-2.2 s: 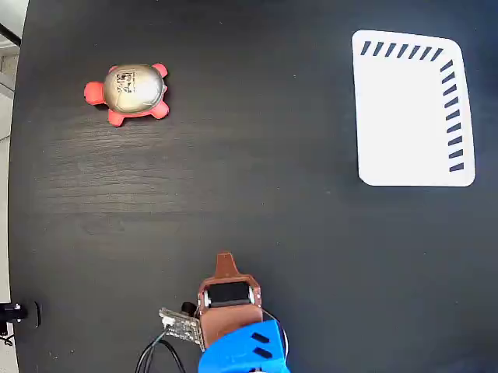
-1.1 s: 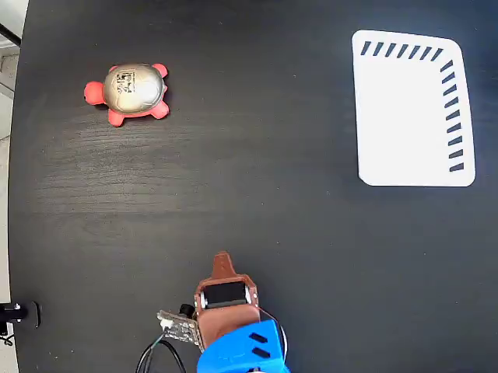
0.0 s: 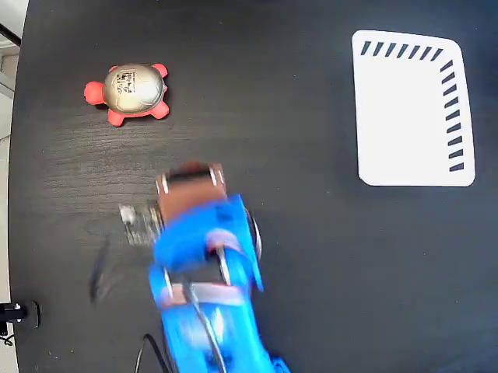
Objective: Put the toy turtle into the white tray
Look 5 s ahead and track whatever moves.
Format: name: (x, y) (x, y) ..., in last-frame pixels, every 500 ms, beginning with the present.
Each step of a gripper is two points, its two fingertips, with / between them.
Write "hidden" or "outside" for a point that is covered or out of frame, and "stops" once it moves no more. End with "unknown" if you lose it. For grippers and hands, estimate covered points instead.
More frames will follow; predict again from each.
red toy turtle with gold shell: (131, 92) (131, 92) (131, 92) (131, 92) (131, 92) (129, 90) (124, 92) (123, 98) (177, 97) (248, 95) (369, 99)
brown robot gripper: (191, 163)/(193, 176) (155, 111)/(163, 143) (142, 84)/(152, 130) (134, 63)/(147, 121) (129, 49)/(143, 115) (131, 54)/(142, 113) (126, 63)/(137, 113) (124, 70)/(136, 119) (184, 72)/(190, 123) (263, 74)/(259, 126) (397, 84)/(369, 129)

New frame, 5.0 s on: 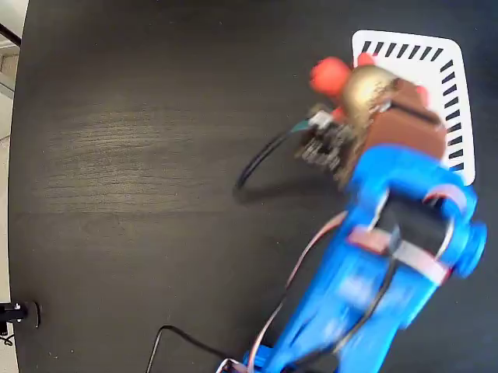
red toy turtle with gold shell: (369, 99) (416, 86) (418, 95) (412, 103) (409, 106) stops
brown robot gripper: (397, 84)/(369, 129) (444, 77)/(416, 114) (443, 87)/(418, 121) (440, 93)/(412, 128) (442, 94)/(409, 128) (412, 87)/(386, 119) (286, 84)/(283, 118) (205, 150)/(206, 168) (231, 221)/(232, 231) (233, 236)/(233, 244) (234, 251)/(235, 257)

